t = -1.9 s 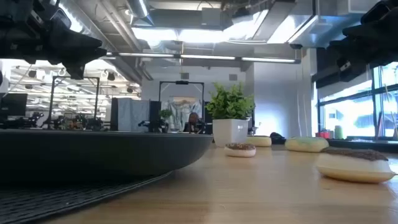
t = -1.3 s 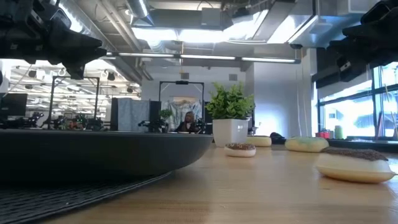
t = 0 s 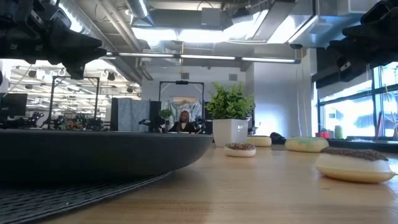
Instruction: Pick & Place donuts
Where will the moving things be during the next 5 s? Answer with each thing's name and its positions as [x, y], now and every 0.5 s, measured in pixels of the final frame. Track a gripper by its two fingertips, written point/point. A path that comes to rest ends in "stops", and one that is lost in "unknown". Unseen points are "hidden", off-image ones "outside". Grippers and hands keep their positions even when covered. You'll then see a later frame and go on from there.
robot's left gripper: [106, 52]/[102, 45] [106, 52]/[102, 44] [109, 44]/[106, 35] [121, 65]/[122, 61] [119, 116]/[124, 115] [115, 128]/[121, 128] [113, 129]/[123, 128] [112, 129]/[121, 128] [113, 130]/[121, 129] [110, 137]/[118, 136] [113, 138]/[117, 138]
robot's right gripper: [341, 35]/[329, 46] [337, 37]/[326, 46] [336, 36]/[326, 48] [314, 51]/[312, 61] [313, 54]/[312, 63] stops

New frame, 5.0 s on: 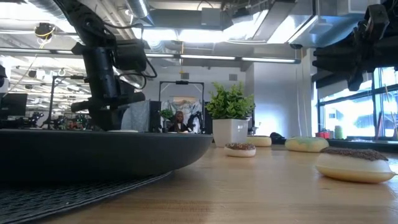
cream frosted donut: [123, 136] [88, 101] [11, 96] [1, 124] [1, 133] hidden hidden hidden hidden hidden hidden
robot's left gripper: [113, 138]/[117, 138] [85, 97]/[86, 97] outside outside outside outside [51, 74]/[66, 68] [104, 61]/[117, 50] [136, 55]/[148, 44] [166, 79]/[178, 71] [164, 132]/[177, 128]
robot's right gripper: [313, 55]/[312, 63] [313, 55]/[312, 63] [312, 57]/[312, 65] [312, 57]/[312, 65] [312, 57]/[312, 65] [312, 57]/[312, 65] [312, 57]/[312, 65] [317, 38]/[314, 47] [315, 56]/[311, 64] [311, 69]/[308, 77] [308, 72]/[306, 79]

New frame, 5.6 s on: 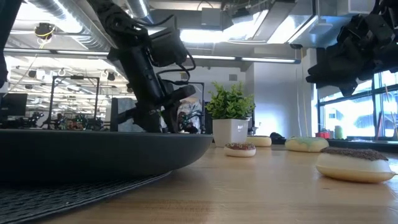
purple frosted donut: hidden hidden hidden [139, 98] [111, 137] [110, 140] hidden hidden hidden hidden hidden
robot's left gripper: [165, 144]/[176, 140] [173, 140]/[175, 139] [188, 86]/[189, 86] [137, 95]/[137, 95] [117, 134]/[117, 134] [113, 136]/[114, 135] [103, 139]/[112, 136] [207, 86]/[216, 77] [248, 109]/[255, 105] [244, 138]/[249, 139] [243, 142]/[247, 143]
robot's right gripper: [307, 73]/[305, 80] [307, 73]/[305, 80] [307, 74]/[305, 81] [307, 74]/[306, 81] [307, 74]/[305, 81] [307, 74]/[306, 81] [307, 74]/[306, 81] [307, 74]/[306, 81] [309, 82]/[308, 88] stops

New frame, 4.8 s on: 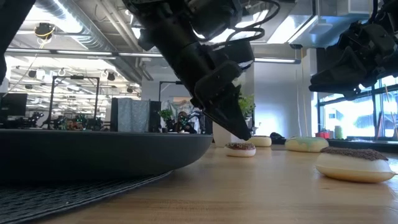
small donut with colorful sprinkles: [240, 150] [240, 150] [240, 150] [241, 150] [194, 84] [95, 74] [55, 108] [59, 118] [64, 129] stops
robot's left gripper: [244, 138]/[248, 139] [242, 147]/[246, 150] [244, 146]/[247, 148] [243, 148]/[244, 148] [216, 64]/[216, 64] [79, 56]/[79, 56] [52, 115]/[52, 115] [66, 118]/[66, 118] [70, 118]/[70, 118] [70, 118]/[70, 118] [76, 120]/[75, 119]

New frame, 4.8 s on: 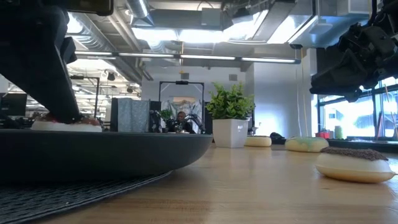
large chocolate topped donut: [354, 165] [354, 165] [354, 165] [354, 165] [354, 165] [353, 164] [353, 165] [346, 163] [262, 78] [186, 109] [158, 113]
robot's left gripper: [74, 119]/[73, 119] [76, 121]/[73, 120] [181, 54]/[183, 45] [299, 72]/[305, 62] [356, 125]/[369, 121] [333, 151]/[344, 151] [333, 157]/[345, 157] [333, 154]/[333, 154] [258, 76]/[258, 76] [185, 102]/[185, 102] [144, 87]/[144, 87]

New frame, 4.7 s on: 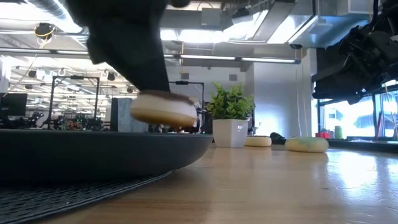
large chocolate topped donut: [164, 110] [155, 116] [146, 123] [137, 129] [126, 135] [131, 134] [131, 134] [126, 138] [125, 141] [124, 144] [123, 146]
robot's left gripper: [164, 101]/[165, 101] [141, 91]/[141, 90] [130, 116]/[130, 116] [139, 118]/[139, 118] [129, 124]/[130, 124] [132, 123]/[133, 122] [131, 123]/[133, 122] [133, 127]/[135, 125] [136, 127]/[139, 126] [135, 130]/[137, 128] [176, 55]/[180, 49]
robot's right gripper: [313, 91]/[311, 96] [312, 92]/[311, 97] [311, 92]/[311, 97] [311, 92]/[311, 97] [311, 92]/[311, 97] [311, 93]/[311, 98] [311, 93]/[311, 98] [311, 93]/[311, 98] [311, 93]/[311, 98] [311, 93]/[311, 98] [309, 77]/[307, 82]

